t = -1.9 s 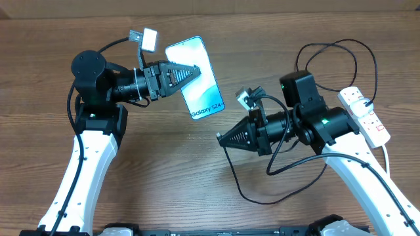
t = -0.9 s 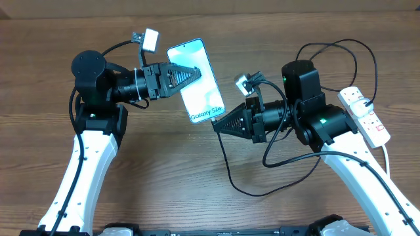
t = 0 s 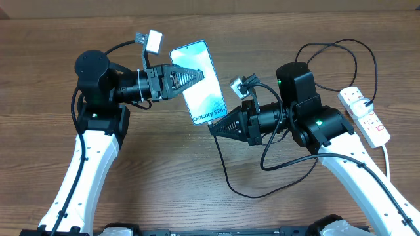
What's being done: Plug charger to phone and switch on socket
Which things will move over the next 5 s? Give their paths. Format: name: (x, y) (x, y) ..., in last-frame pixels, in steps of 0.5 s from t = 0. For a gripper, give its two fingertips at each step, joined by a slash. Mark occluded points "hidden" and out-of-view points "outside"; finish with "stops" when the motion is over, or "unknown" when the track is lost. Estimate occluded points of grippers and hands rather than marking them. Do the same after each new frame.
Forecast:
Galaxy smartphone: (198, 83) (197, 82) (196, 79) (184, 77) (172, 75) (171, 75) (171, 78) (172, 80) (175, 79) (179, 77) (181, 77)
black charger cable plug: (211, 127) (210, 125) (211, 121) (231, 125) (252, 128) (252, 128) (237, 125) (223, 123) (211, 123) (204, 120) (202, 118)
robot's left gripper: (201, 76)/(201, 76) (200, 79)/(200, 79) (199, 73)/(199, 73) (172, 63)/(172, 63) (171, 68)/(171, 68) (171, 68)/(171, 68) (172, 70)/(172, 70) (173, 73)/(173, 73) (179, 72)/(179, 72) (181, 70)/(181, 70) (184, 70)/(184, 70)
robot's right gripper: (213, 129)/(213, 129) (213, 129)/(213, 129) (214, 121)/(214, 121) (255, 116)/(255, 116) (258, 128)/(258, 128) (254, 133)/(259, 133) (253, 136)/(253, 136) (221, 131)/(221, 131) (213, 132)/(213, 132) (207, 127)/(207, 127) (204, 125)/(204, 125)

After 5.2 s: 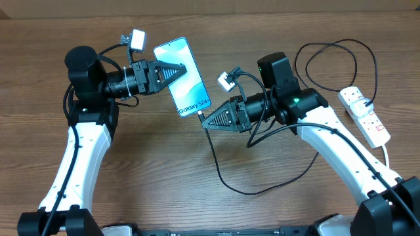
robot's right gripper: (204, 125)/(204, 125) (203, 127)/(203, 127) (201, 127)/(201, 127) (201, 125)/(201, 125) (201, 125)/(201, 125) (201, 124)/(201, 124) (200, 120)/(200, 120) (199, 118)/(199, 118) (199, 118)/(199, 118) (200, 120)/(200, 120) (201, 125)/(203, 123)

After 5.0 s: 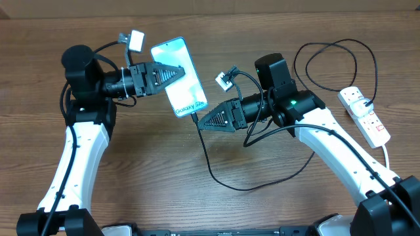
Galaxy smartphone: (178, 77) (182, 74) (182, 73) (186, 78) (183, 101) (197, 121) (200, 136) (200, 142) (199, 139) stops
black charger cable plug: (195, 118) (200, 114) (200, 113) (201, 119) (199, 136) (203, 155) (202, 168) (200, 172) (200, 169) stops
robot's left gripper: (182, 72)/(182, 72) (186, 68)/(186, 68) (186, 69)/(186, 69) (189, 73)/(189, 73) (186, 91)/(186, 91) (198, 116)/(199, 116) (204, 138)/(204, 138) (201, 140)/(203, 139) (197, 137)/(203, 135) (195, 135)/(201, 132) (192, 136)/(200, 135)
robot's right gripper: (201, 125)/(203, 123) (197, 127)/(198, 126) (196, 125)/(196, 125) (197, 129)/(199, 127) (203, 126)/(216, 122) (232, 120)/(253, 123) (237, 126)/(261, 127) (239, 126)/(263, 128) stops

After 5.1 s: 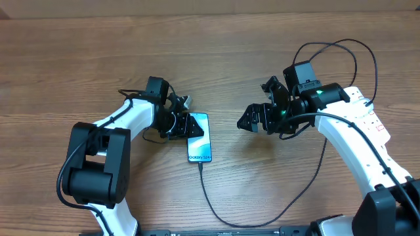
robot's left gripper: (191, 136)/(200, 134) (191, 133)/(200, 130) (184, 136)/(195, 132) (157, 114)/(174, 111) (105, 116)/(133, 112) (49, 178)/(97, 164) (59, 191)/(105, 178) (42, 208)/(85, 182) outside/(71, 205) outside/(64, 218) outside/(64, 218)
robot's right gripper: (241, 126)/(266, 127) (241, 126)/(266, 127) (241, 126)/(267, 127) (240, 120)/(265, 121) (242, 122)/(268, 122) (242, 124)/(268, 125) (260, 119)/(288, 126) (330, 116)/(349, 132) (382, 114)/(382, 114) (382, 114)/(382, 114) (380, 111)/(380, 111)

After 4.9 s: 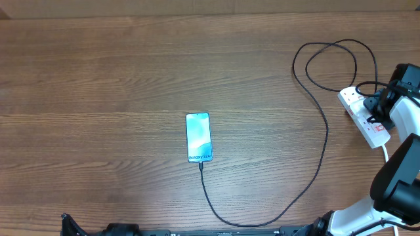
robot's left gripper: outside/(64, 218) outside/(64, 218) outside/(64, 219) outside/(64, 218) outside/(64, 218) outside/(64, 219) outside/(64, 218) outside/(64, 219) outside/(62, 217) (26, 221)/(54, 191) (69, 146)/(111, 137)
robot's right gripper: (379, 113)/(379, 113) (377, 107)/(377, 107) (377, 110)/(377, 110) (374, 114)/(374, 114) (373, 114)/(373, 114) (373, 113)/(373, 113) (370, 115)/(370, 115) (364, 122)/(364, 122) (388, 106)/(388, 106) (386, 90)/(386, 90) (406, 109)/(406, 109)

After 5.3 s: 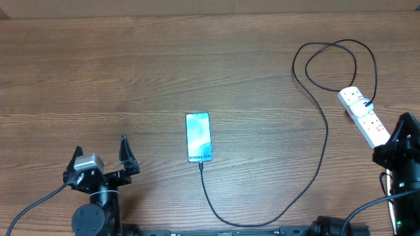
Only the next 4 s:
robot's left gripper: (82, 147)/(121, 137) (91, 149)/(128, 140) (96, 150)/(131, 141) stops
robot's right gripper: (406, 119)/(407, 119) outside (410, 133)/outside (384, 142)/outside (364, 148)/(407, 167) (331, 121)/(368, 123) (310, 127)/(344, 123) (303, 130)/(333, 128) (303, 131)/(333, 132)

